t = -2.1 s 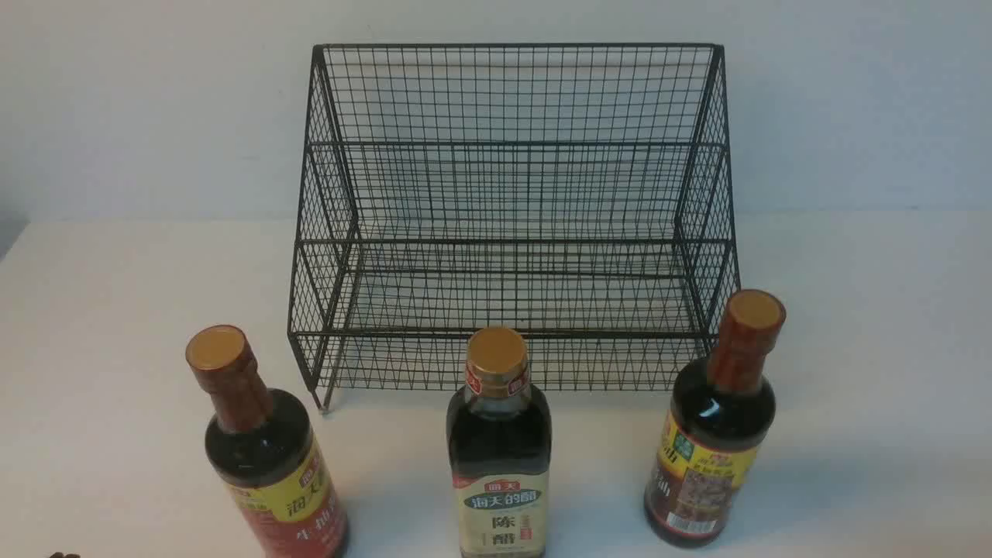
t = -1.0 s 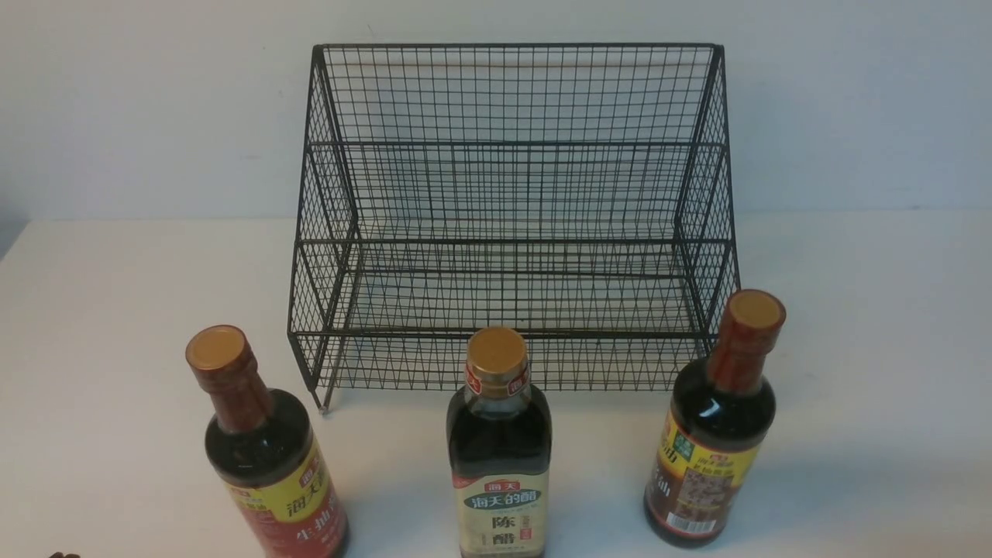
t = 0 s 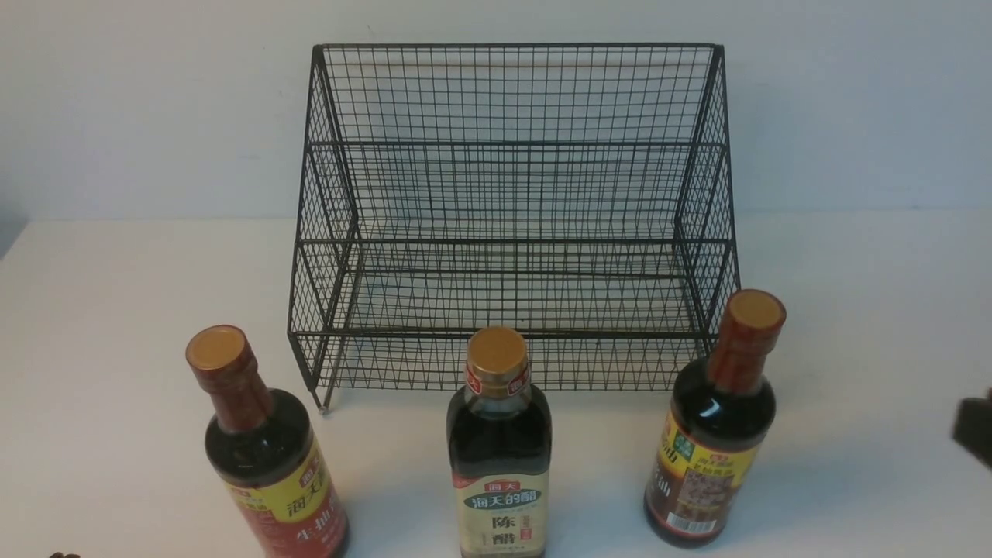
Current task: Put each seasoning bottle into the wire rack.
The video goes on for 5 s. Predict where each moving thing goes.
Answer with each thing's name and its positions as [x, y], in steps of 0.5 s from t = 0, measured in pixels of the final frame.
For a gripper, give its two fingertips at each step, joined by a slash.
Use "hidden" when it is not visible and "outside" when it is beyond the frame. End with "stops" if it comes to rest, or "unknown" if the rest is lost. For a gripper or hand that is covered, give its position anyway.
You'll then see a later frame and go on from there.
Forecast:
dark soy sauce bottle with yellow and brown label: [713, 429] [713, 429] [713, 429] [717, 432] [703, 215] [694, 117] [701, 118] [678, 171] [657, 207] [684, 206] [683, 205]
robot's right gripper: [964, 413]/[986, 405] [781, 342]/[841, 314] [693, 349]/[746, 309] [703, 362]/[722, 337] outside outside outside [667, 32]/[696, 19] [659, 112]/[685, 99] [681, 114]/[707, 97] [680, 115]/[709, 98]

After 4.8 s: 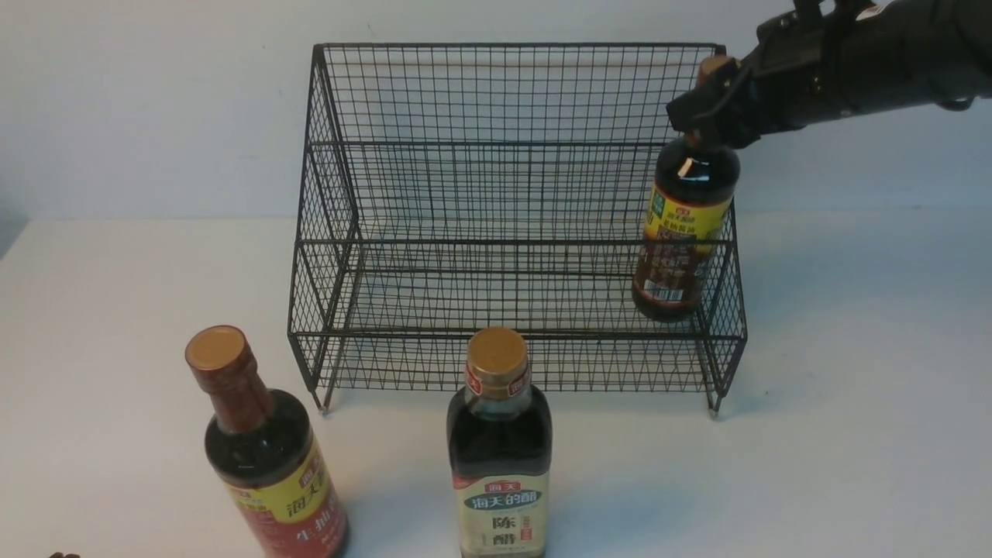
robot's right gripper: [681, 115]/[708, 99] [677, 110]/[726, 80] outside outside outside outside outside outside outside stops

